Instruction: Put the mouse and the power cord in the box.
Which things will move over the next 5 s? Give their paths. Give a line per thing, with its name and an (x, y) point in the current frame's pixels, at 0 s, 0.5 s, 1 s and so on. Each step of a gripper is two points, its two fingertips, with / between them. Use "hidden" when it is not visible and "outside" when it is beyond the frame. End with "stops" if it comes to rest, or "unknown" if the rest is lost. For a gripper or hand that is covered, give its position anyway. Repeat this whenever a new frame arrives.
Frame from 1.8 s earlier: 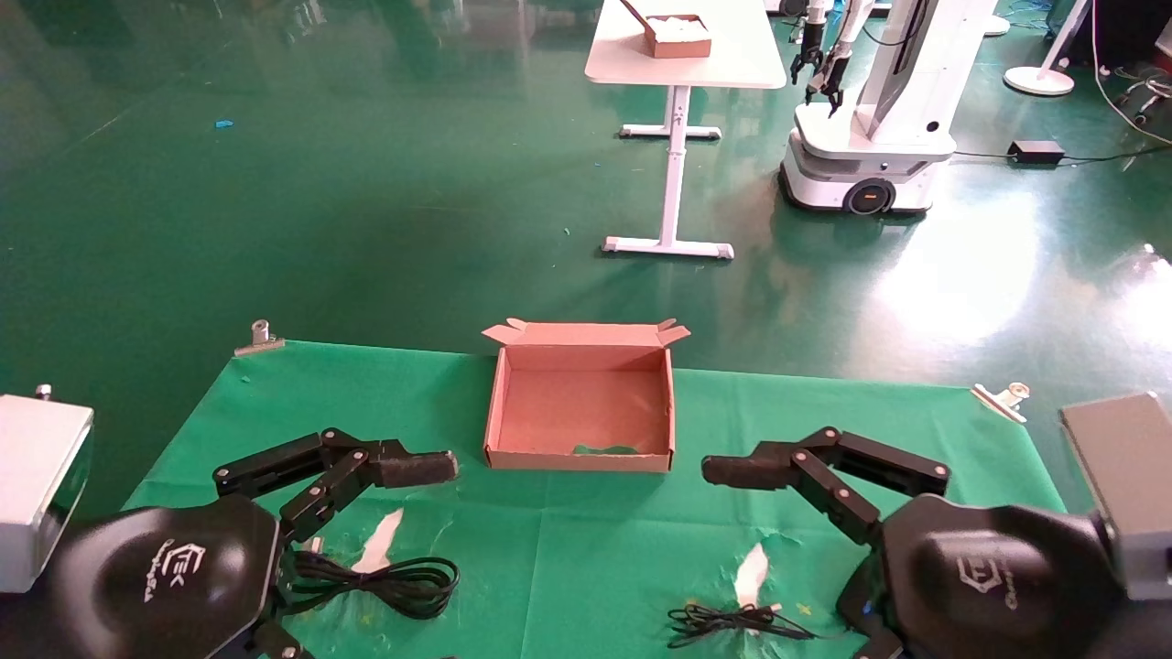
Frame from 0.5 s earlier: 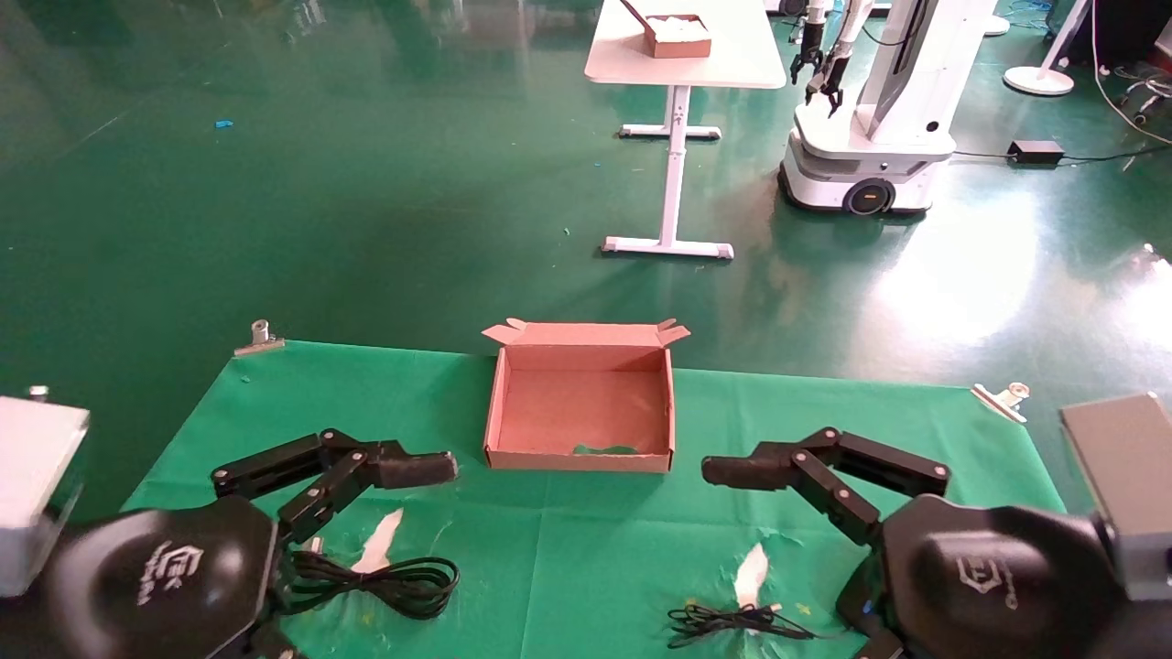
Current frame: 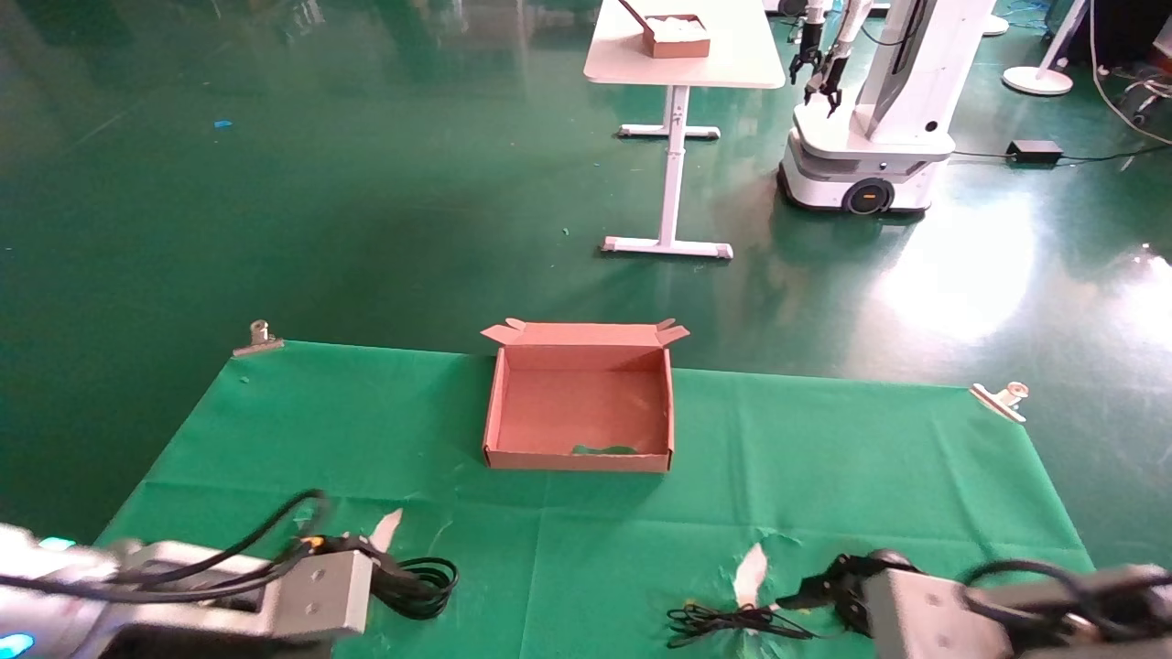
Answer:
black coiled power cord: (363, 584) (363, 584) (361, 582) (359, 580) (359, 579) (359, 579) (359, 578) (359, 573) (360, 556) (363, 546) (378, 498)
robot's left gripper: outside/(407, 606) outside/(385, 573) (374, 603)/(384, 528) (363, 581)/(373, 510) (361, 579)/(370, 509) (361, 579)/(371, 509) (361, 579)/(371, 509) (363, 577)/(371, 512) (367, 565)/(372, 523) (370, 551)/(372, 535) (395, 507)/(395, 497)
robot's right gripper: outside/(778, 609) outside/(788, 604) outside/(798, 604) outside/(800, 613) outside/(793, 618) (758, 652)/(744, 570) (733, 632)/(722, 555) (732, 628)/(722, 561) (728, 616)/(722, 576) (724, 602)/(722, 591) (745, 554)/(745, 548)

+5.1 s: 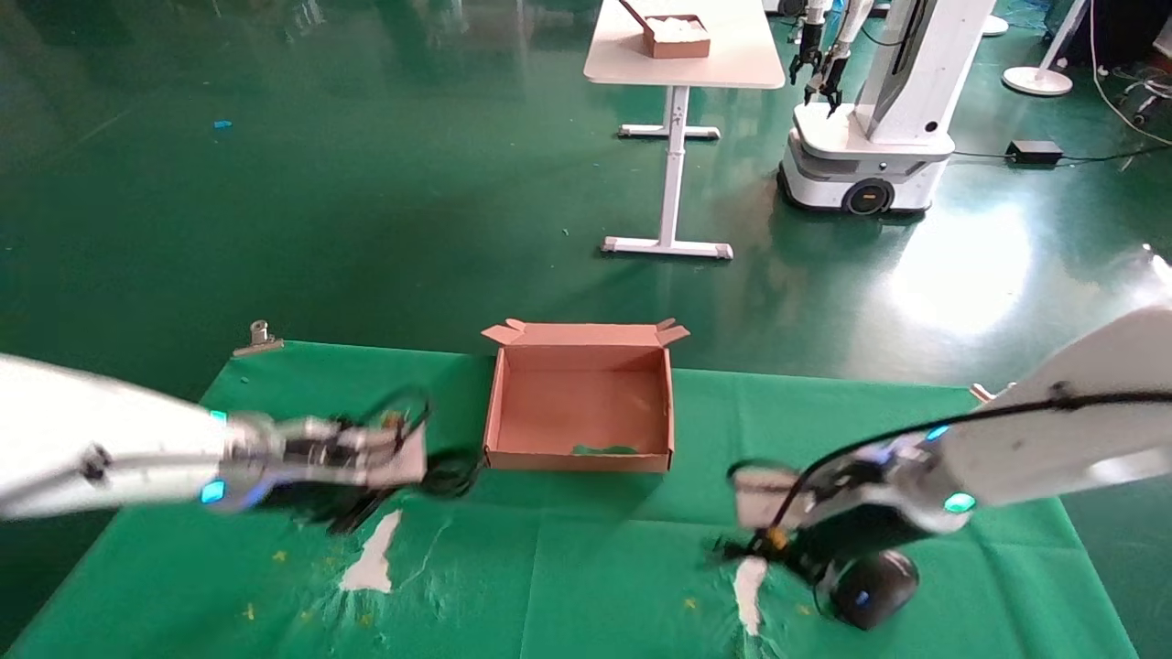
black coiled power cord: (383, 483) (575, 355) (580, 399) (584, 412) (587, 425) (590, 436) stops
black wired mouse: (873, 588) (841, 496) (890, 443) (819, 421) (749, 400) (684, 384) (642, 392) (601, 399) stops
robot's left gripper: (415, 481)/(415, 471) (559, 383)/(558, 374) (569, 391)/(569, 382) (569, 396)/(570, 380) (520, 382)/(518, 344) (407, 380)/(398, 325) (399, 386)/(389, 325) stops
robot's right gripper: (754, 527)/(753, 522) (800, 386)/(800, 381) (865, 331)/(865, 326) (864, 311)/(865, 305) (792, 306)/(792, 301) (635, 285)/(635, 280) (573, 345)/(572, 341) (597, 374)/(596, 369) (595, 378)/(592, 360) (587, 439)/(587, 392) (574, 502)/(591, 429)

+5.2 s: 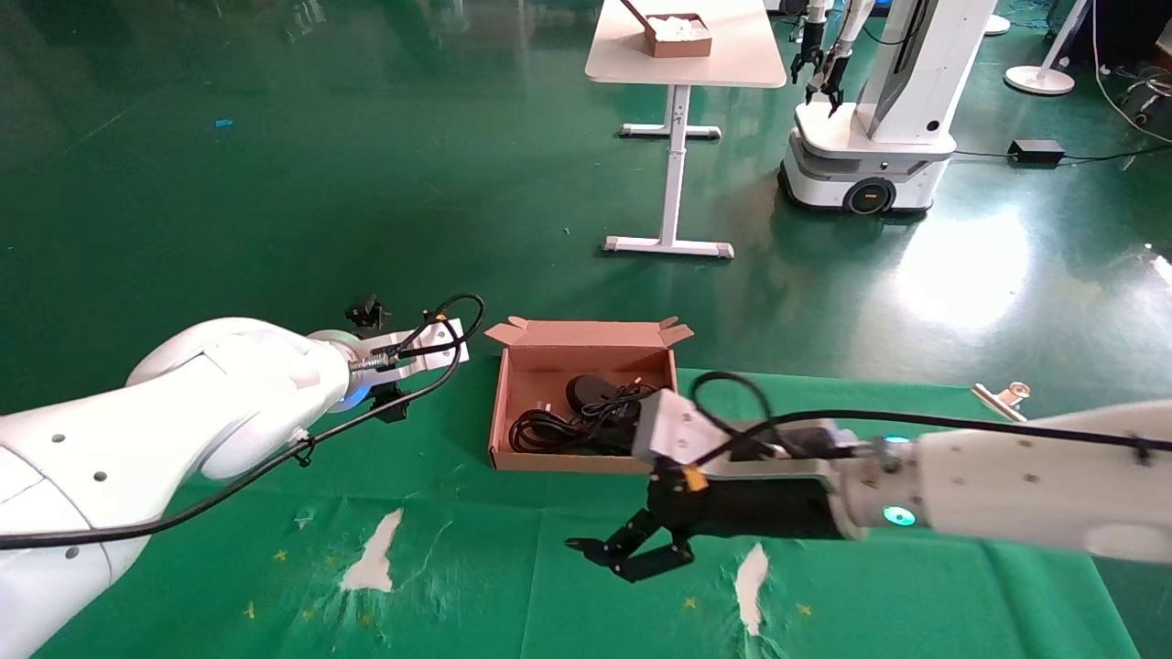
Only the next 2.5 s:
robot's left gripper: (398, 388)/(388, 327) (417, 481)/(399, 422) (478, 585)/(451, 526) (527, 612)/(500, 541) (500, 616)/(485, 502) outside/(426, 490)
robot's right gripper: (576, 515)/(598, 435) (610, 537)/(637, 440) (691, 603)/(706, 462) (715, 630)/(724, 472) stops

